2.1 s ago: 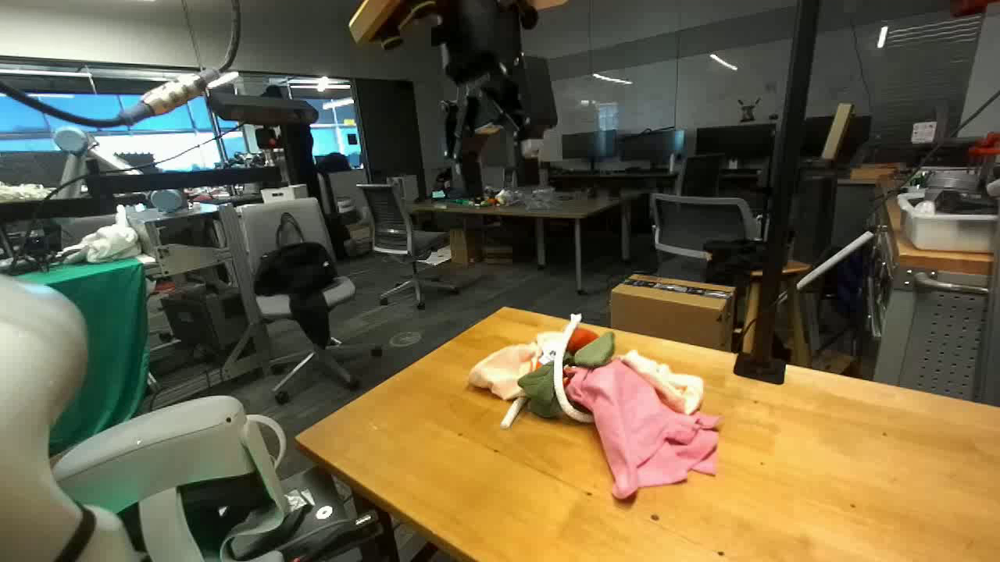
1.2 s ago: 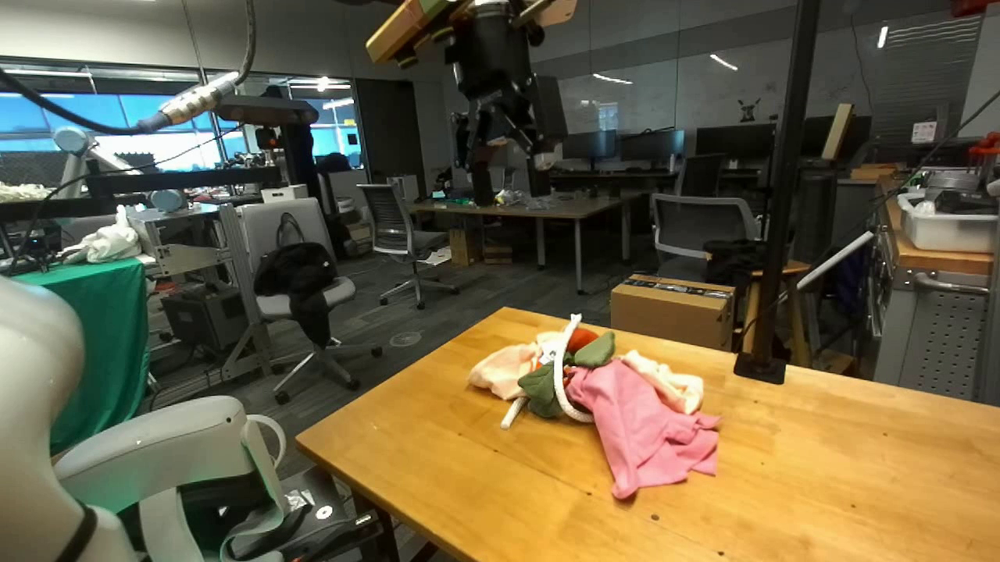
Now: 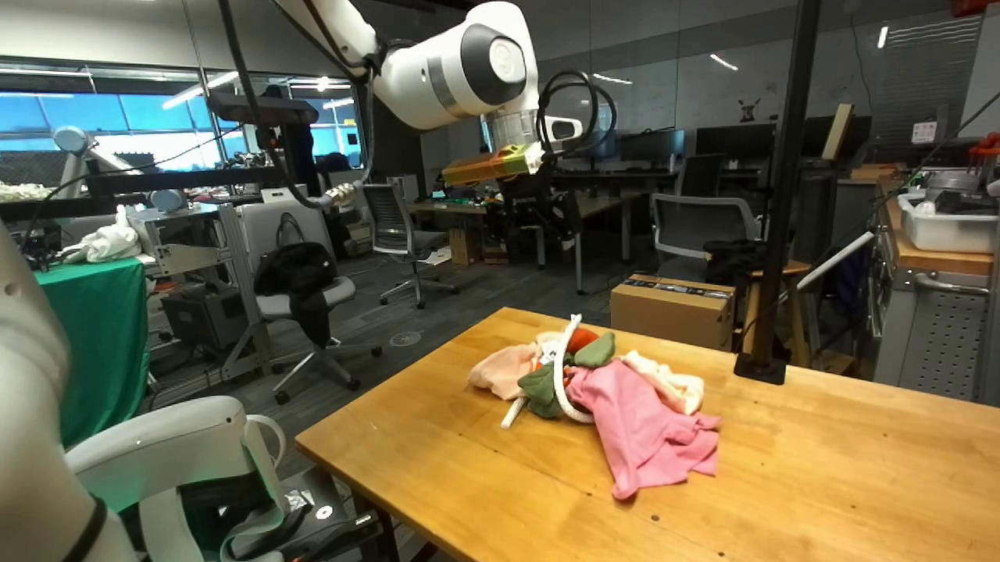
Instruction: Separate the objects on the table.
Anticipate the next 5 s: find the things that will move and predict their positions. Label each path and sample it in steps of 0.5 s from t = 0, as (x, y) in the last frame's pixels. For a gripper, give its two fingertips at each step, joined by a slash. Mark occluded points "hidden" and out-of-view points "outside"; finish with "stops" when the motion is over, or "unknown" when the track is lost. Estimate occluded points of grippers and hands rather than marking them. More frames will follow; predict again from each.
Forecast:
white rope: (558, 382) (558, 382) (558, 382) (558, 382) (558, 382) (558, 382) (561, 382) (566, 382) (570, 382) (591, 367) (619, 342)
pink cloth: (645, 426) (645, 426) (645, 426) (645, 426) (645, 426) (645, 426) (646, 426) (648, 426) (650, 426) (657, 415) (666, 388)
red plush radish with green leaves: (567, 365) (567, 365) (567, 365) (567, 365) (567, 365) (567, 365) (570, 365) (574, 365) (578, 365) (578, 358) (580, 348)
gripper: (566, 263)/(519, 263) (561, 291)/(513, 290) (562, 313)/(514, 312) (560, 334)/(514, 331) (570, 342)/(523, 341) (566, 349)/(520, 350) (567, 350)/(537, 351) (567, 347)/(561, 348) (578, 343)/(573, 343) (612, 289)/(607, 291) (653, 221)/(647, 225)

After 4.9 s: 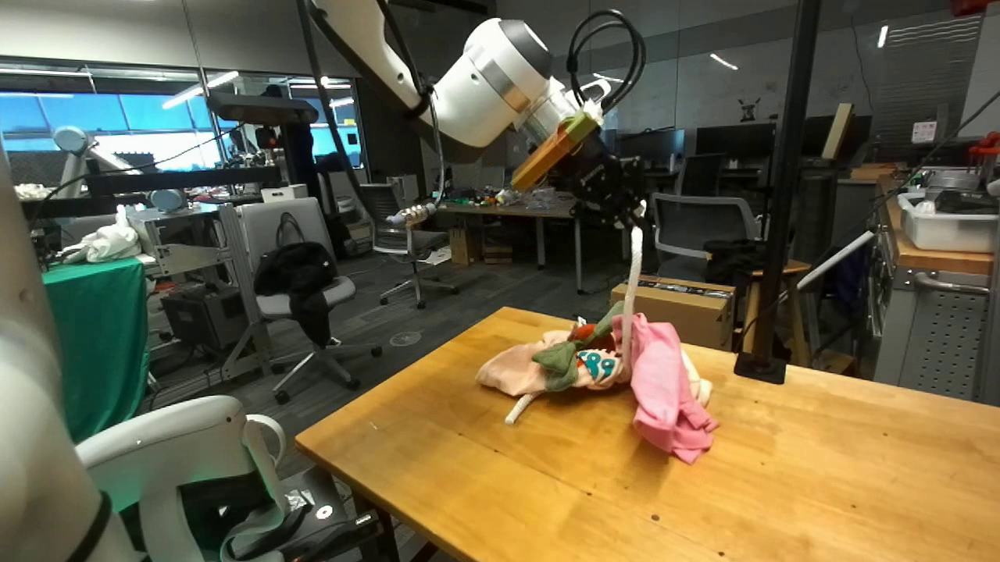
white rope: (616, 347) (638, 311) (680, 259) (743, 221) (866, 201) (977, 234) hidden hidden hidden (950, 512) (909, 513)
pink cloth: (666, 387) (670, 396) (665, 414) stops
gripper: (647, 230)/(641, 234) (688, 157)/(682, 163) (738, 47)/(732, 55) outside outside outside outside outside outside outside outside

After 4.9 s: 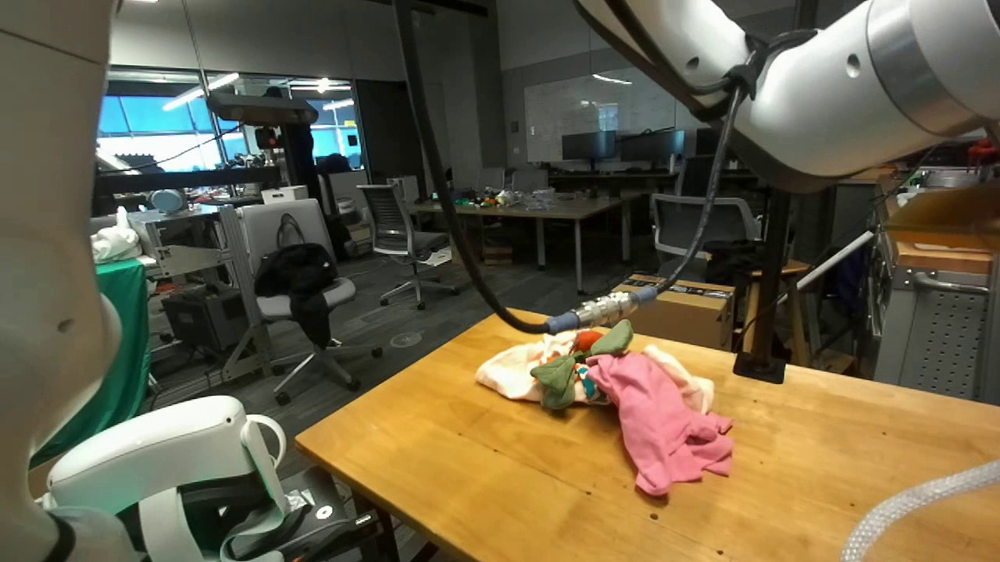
white rope: (909, 503) (906, 541) hidden hidden hidden hidden hidden hidden hidden hidden hidden
gripper: outside outside outside outside outside outside/(983, 412) (825, 324)/(749, 317) (741, 335)/(670, 326) (698, 358)/(629, 350) (646, 367)/(586, 357) (636, 384)/(577, 375)

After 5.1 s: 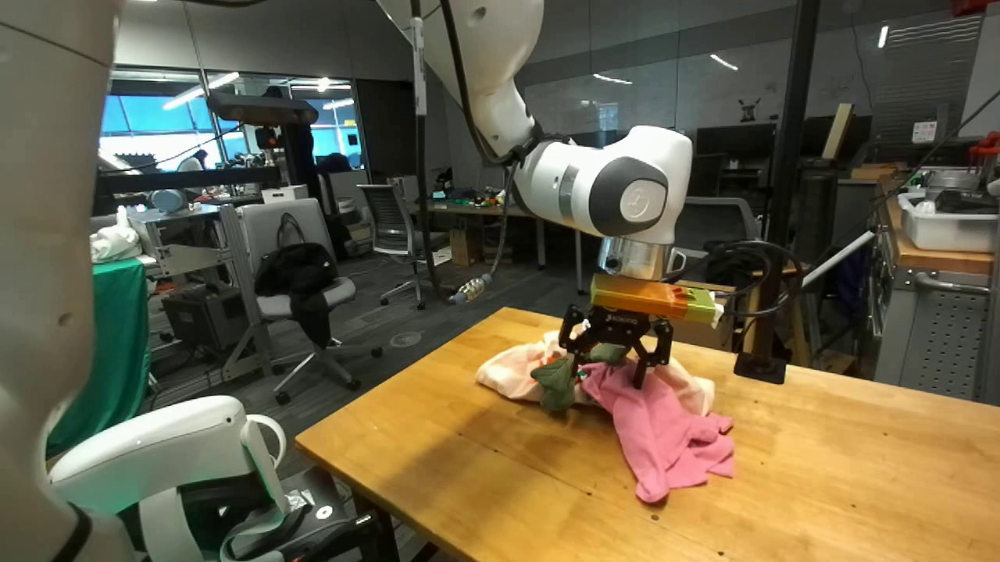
pink cloth: (662, 428) (667, 428) (687, 434) (698, 436) (715, 423) (780, 390) (867, 352) (925, 343) (945, 382) (955, 414) (948, 428)
gripper: (635, 386)/(576, 377) (662, 387)/(602, 388) (668, 400)/(625, 403) (658, 403)/(651, 404) (679, 386)/(675, 387) (758, 343)/(753, 343) (865, 297)/(859, 298) (916, 290)/(911, 290) (972, 330)/(967, 330) (992, 355)/(987, 355) (978, 366)/(949, 362)

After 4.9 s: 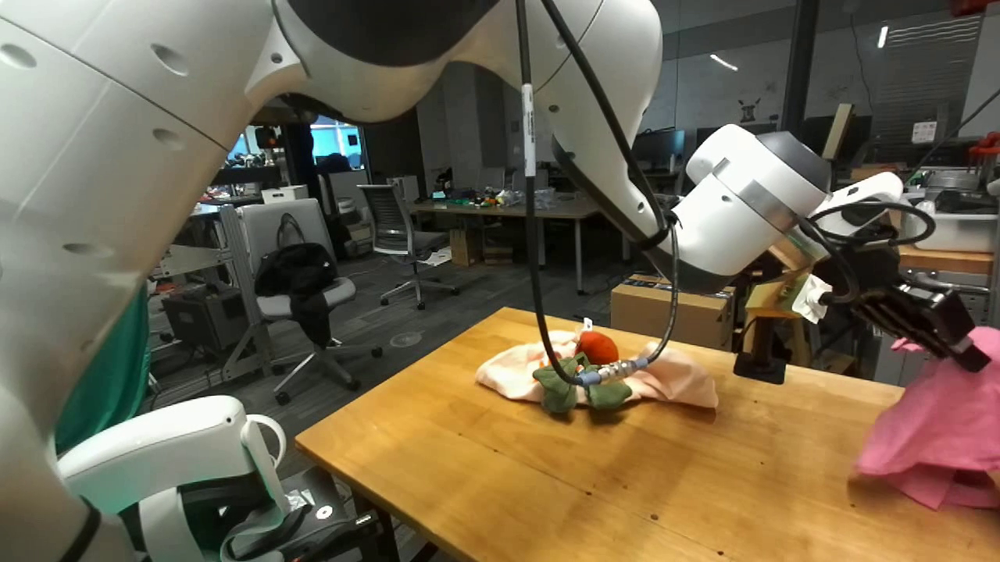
pink cloth: (950, 425) (943, 436) (937, 448) stops
gripper: (983, 364)/(965, 362) (951, 358)/(895, 353) (827, 328)/(765, 324) (731, 316)/(671, 308) (677, 328)/(616, 318) (639, 323)/(583, 317) (614, 334)/(564, 334) (626, 333)/(577, 334) (637, 325)/(589, 327) (639, 328)/(592, 330) (645, 333)/(598, 333)

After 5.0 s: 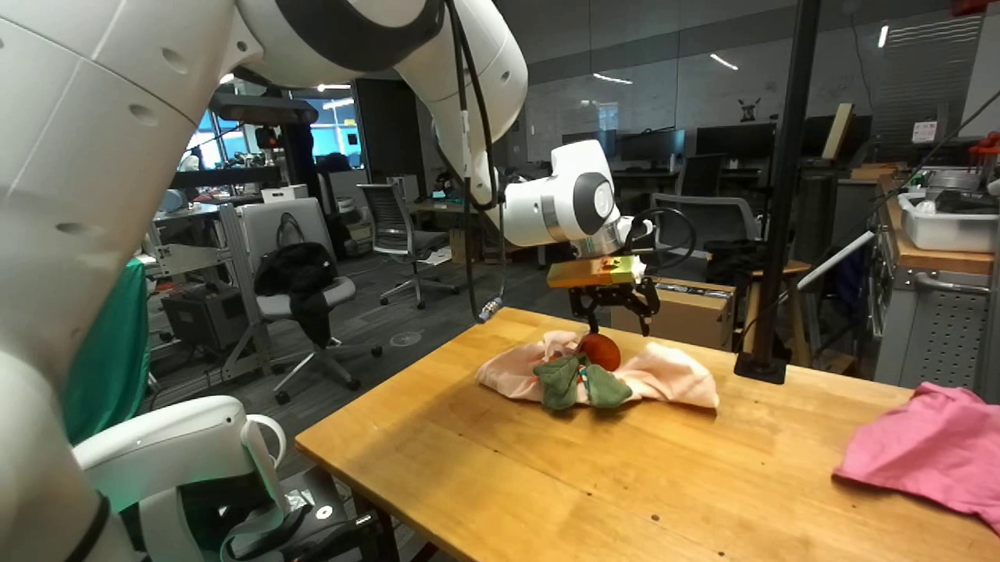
red plush radish with green leaves: (584, 373) (581, 374) (580, 375) (582, 377) (584, 378) (584, 378) (589, 378) (593, 364) (592, 323) (576, 291) (544, 283)
gripper: (645, 333)/(598, 333) (607, 336)/(564, 330) (592, 336)/(551, 328) (602, 346)/(558, 340) (611, 348)/(576, 347) (598, 349)/(587, 348) (604, 348)/(600, 348) (613, 335)/(608, 335) (612, 287)/(608, 287) (601, 254)/(596, 255) (577, 250)/(572, 251)

